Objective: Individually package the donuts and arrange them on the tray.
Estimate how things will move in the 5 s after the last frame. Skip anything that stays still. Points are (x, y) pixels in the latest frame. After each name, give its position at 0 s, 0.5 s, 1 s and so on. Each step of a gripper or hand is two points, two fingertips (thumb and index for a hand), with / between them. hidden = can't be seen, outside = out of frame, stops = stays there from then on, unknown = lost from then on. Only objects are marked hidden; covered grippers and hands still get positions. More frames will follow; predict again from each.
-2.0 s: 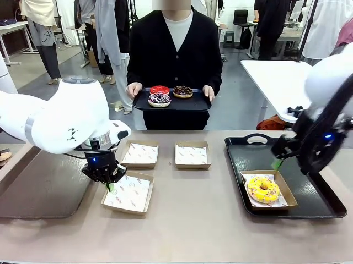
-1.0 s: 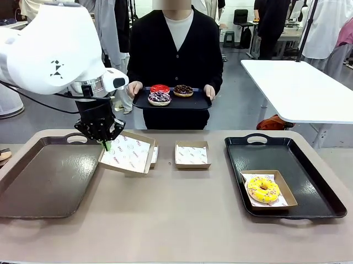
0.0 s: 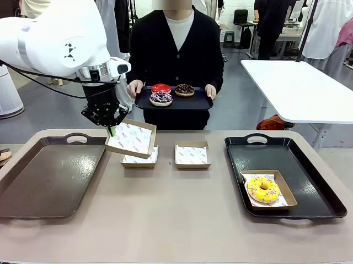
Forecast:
paper-lined cardboard box: (131, 139) (133, 129) (134, 129) (135, 129) (135, 129) (135, 130) (135, 131) (135, 131) (130, 133) (118, 135) (106, 138)
white-striped chocolate donut: (161, 99) (161, 100) (161, 101) (159, 98) (152, 93) (140, 126) (139, 130) (139, 131) (135, 132) (124, 135) (113, 138)
hand on the left: (138, 92)/(135, 97) (143, 78)/(135, 86) (150, 94)/(155, 99) (153, 100)/(168, 103) (143, 95)/(158, 98) (126, 126)/(134, 132) (129, 114)/(135, 120) (128, 104)/(129, 109) (128, 98)/(125, 103) stops
robot's left gripper: (113, 134)/(112, 134) (116, 126)/(115, 126) (117, 126)/(116, 126) (117, 126)/(116, 126) (117, 126)/(116, 126) (117, 126)/(116, 126) (117, 126)/(116, 126) (117, 126)/(116, 126) (117, 126)/(116, 126) (117, 126)/(116, 127) (97, 130)/(97, 130)

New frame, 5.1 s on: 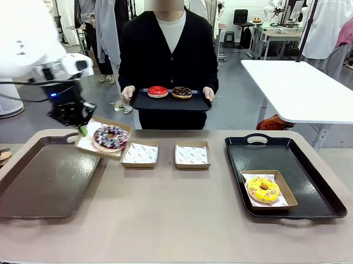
paper-lined cardboard box: (104, 139) (65, 161) (39, 172) (37, 177) (36, 178) (36, 178) (38, 182) (39, 186) (40, 187) stops
white-striped chocolate donut: (110, 139) (73, 161) (47, 172) (45, 179) (44, 180) (44, 180) (45, 183) (46, 187) stops
hand on the left: (129, 97)/(127, 102) (135, 94)/(132, 100) (136, 92)/(134, 98) (136, 93)/(134, 98) (137, 93)/(134, 99) (135, 94)/(133, 99) stops
robot's left gripper: (88, 134)/(87, 134) (46, 156)/(46, 156) (18, 167)/(17, 167) (14, 174)/(14, 174) (15, 174)/(14, 174) (15, 174)/(14, 174) (17, 178)/(17, 178) (18, 179)/(18, 179) (20, 181)/(20, 181) stops
robot's right gripper: outside (300, 110)/(282, 89) (266, 120)/(244, 107) (250, 126)/(228, 115) (250, 126)/(228, 115) (250, 126)/(228, 115) (241, 128)/(218, 121) (227, 129)/(204, 125) (222, 134)/(200, 130) (221, 146)/(199, 144) (220, 150)/(198, 149)

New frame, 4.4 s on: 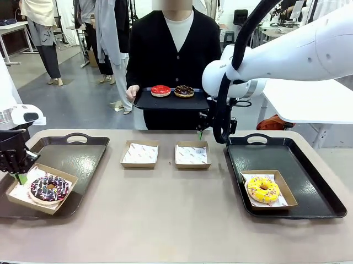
paper-lined cardboard box: (42, 189) (42, 188) (41, 187) (43, 186) (46, 186) (50, 189) (54, 190) (55, 192) stops
white-striped chocolate donut: (49, 190) (49, 189) (49, 188) (50, 187) (53, 187) (57, 190) (61, 191) (62, 192) (60, 193) stops
robot's left gripper: (23, 182)/(22, 182) (22, 180)/(22, 180) (22, 180)/(22, 180) (21, 181)/(21, 181) (25, 181)/(24, 181) (29, 184)/(28, 184) (34, 185)/(34, 185) (38, 184)/(34, 184) (42, 183)/(30, 182) (47, 181)/(21, 180) (48, 180)/(17, 179)
robot's right gripper: (221, 144)/(199, 140) (220, 151)/(198, 149) (220, 150)/(198, 148) (217, 153)/(195, 150) (220, 156)/(198, 153) (221, 156)/(199, 153) (221, 157)/(199, 154) (219, 158)/(201, 156) (211, 159)/(207, 158) (211, 159)/(209, 158) (210, 159)/(210, 159)

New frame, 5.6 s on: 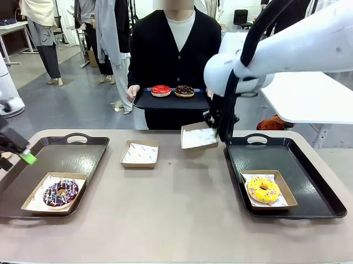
paper-lined cardboard box: (200, 137) (203, 116) (193, 112) (190, 110) (186, 108) stops
chocolate sprinkle donut: (184, 91) (184, 90) (184, 90) (184, 91) (183, 91) (183, 95) (183, 102) (183, 107) stops
red glazed donut: (161, 91) (160, 90) (160, 90) (160, 90) (161, 91) (161, 93) hidden hidden (158, 95) (153, 96) (149, 96)
small black serving tray: (173, 99) (172, 98) (172, 98) (172, 98) (172, 99) (173, 101) (174, 102) (174, 102) (171, 102) (166, 103) (162, 103)
hand on the left: (134, 96)/(132, 101) (133, 94)/(131, 100) (138, 93)/(137, 100) (160, 90)/(164, 96) (178, 89)/(186, 93) (177, 97)/(185, 98) (177, 107)/(185, 106) (171, 111)/(180, 109) (148, 92)/(157, 92) (130, 102)/(126, 106) (126, 101)/(122, 105)
hand on the right: (209, 95)/(212, 100) (208, 94)/(212, 99) (209, 94)/(212, 99) (209, 95)/(212, 99) (209, 95)/(212, 100) (209, 96)/(212, 100) (210, 96)/(212, 100) (210, 96)/(212, 100) (207, 96)/(210, 100) (202, 100)/(206, 104) (199, 99)/(202, 104)
robot's left gripper: (30, 163)/(10, 169) outside outside outside stops
robot's right gripper: (216, 136)/(215, 136) (219, 115)/(219, 115) (208, 109)/(208, 109) (203, 106)/(203, 106) stops

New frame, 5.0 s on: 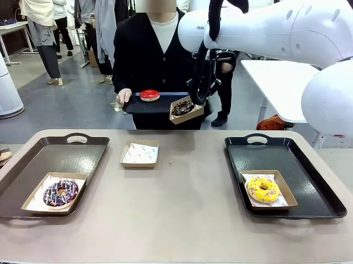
paper-lined cardboard box: (186, 110) (191, 107) (219, 97) (257, 108) (266, 122) (264, 132) stops
chocolate sprinkle donut: (183, 108) (188, 106) (214, 97) (251, 108) (260, 123) (258, 133) stops
red glazed donut: (149, 96) (149, 95) (155, 93) (160, 92) stops
small black serving tray: (162, 103) (161, 103) (167, 101) (172, 100) stops
hand on the left: (126, 101)/(122, 105) (125, 100)/(121, 103) (131, 98)/(127, 101) (136, 97)/(133, 100) stops
hand on the right: (199, 99)/(202, 104) (198, 98)/(202, 103) (203, 97)/(207, 102) (208, 97)/(211, 101) stops
robot's left gripper: outside outside outside (40, 113)/(27, 131) (77, 125)/(57, 136) (91, 136)/(69, 142) (106, 143)/(84, 144) (124, 145)/(102, 144) (132, 146)/(111, 145) stops
robot's right gripper: (202, 106)/(202, 106) (203, 104)/(203, 104) (237, 92)/(237, 92) (277, 111)/(277, 111) (283, 124)/(282, 124) (280, 134)/(279, 134) stops

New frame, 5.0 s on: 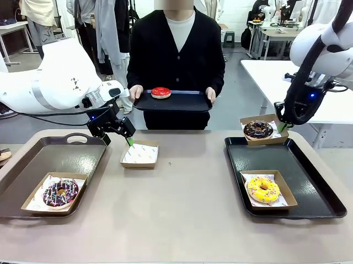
paper-lined cardboard box: (264, 130) (259, 136) (255, 141) (255, 144) (253, 146) (252, 148) (251, 148) (251, 148) (252, 150) (253, 151) (254, 153)
chocolate sprinkle donut: (258, 130) (253, 137) (250, 143) (250, 146) (248, 148) (247, 149) (247, 150) (247, 150) (248, 151) (249, 152) (250, 154)
robot's left gripper: (131, 145)/(110, 144) (127, 148)/(106, 148) (129, 147)/(106, 148) (132, 148)/(109, 148) (133, 151)/(110, 151) (134, 151)/(112, 150) (134, 152)/(112, 151) (129, 154)/(117, 154) (128, 154)/(121, 153) (126, 154)/(125, 154) (126, 154)/(125, 154)
robot's right gripper: (280, 132)/(279, 132) (273, 139)/(272, 139) (270, 140)/(270, 140) (272, 145)/(272, 145) (270, 145)/(269, 145) (267, 149)/(266, 149) (267, 148)/(266, 148) (271, 149)/(264, 148) (275, 149)/(260, 147) (279, 148)/(257, 146) (280, 147)/(257, 145)

